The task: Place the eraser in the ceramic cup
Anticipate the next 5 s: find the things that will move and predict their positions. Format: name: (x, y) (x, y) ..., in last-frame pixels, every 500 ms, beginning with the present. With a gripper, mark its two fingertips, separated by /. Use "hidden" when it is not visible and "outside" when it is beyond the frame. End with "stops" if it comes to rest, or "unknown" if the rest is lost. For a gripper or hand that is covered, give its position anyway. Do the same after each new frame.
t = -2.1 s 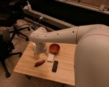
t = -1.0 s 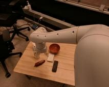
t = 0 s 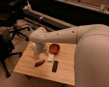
black rectangular eraser: (55, 66) (55, 66) (55, 66) (55, 66) (55, 66) (55, 66) (55, 66) (55, 66) (55, 66) (53, 62) (49, 53)
robot's right gripper: (38, 57)/(49, 56) (43, 56)/(54, 56) (49, 58)/(59, 59) (52, 60)/(62, 62) (52, 61)/(61, 63) (52, 62)/(60, 64) (51, 63)/(60, 64) (53, 63)/(61, 64) (56, 63)/(57, 63) (54, 59)/(55, 59) (50, 49)/(50, 49)

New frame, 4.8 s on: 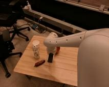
black rectangular eraser: (51, 58) (47, 46) (45, 37) (41, 32) (39, 29) (42, 32) (47, 37) (49, 41) (52, 43) (55, 44) (57, 45)
robot's right gripper: (51, 54)/(52, 54) (47, 42)/(48, 42) (45, 33)/(46, 33) (41, 28)/(42, 28) (37, 24)/(37, 24) (42, 29)/(42, 29) (46, 32)/(47, 32) (48, 36)/(49, 36) (52, 40)/(52, 39) (55, 41)/(56, 40) (55, 41)/(56, 40)

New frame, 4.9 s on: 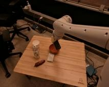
black rectangular eraser: (57, 45) (57, 45) (56, 44) (52, 40) (48, 39) (44, 38) (40, 38) (37, 38) (37, 38) (36, 40) (36, 41)
robot's right gripper: (55, 41)/(56, 40) (55, 41)/(56, 40) (55, 40)/(56, 40) (51, 35)/(51, 35) (46, 35)/(47, 34) (43, 34)/(43, 34) (38, 34)/(39, 34) (36, 34)/(36, 34) (35, 35)/(36, 35) (34, 36)/(35, 36) (30, 38)/(34, 36)

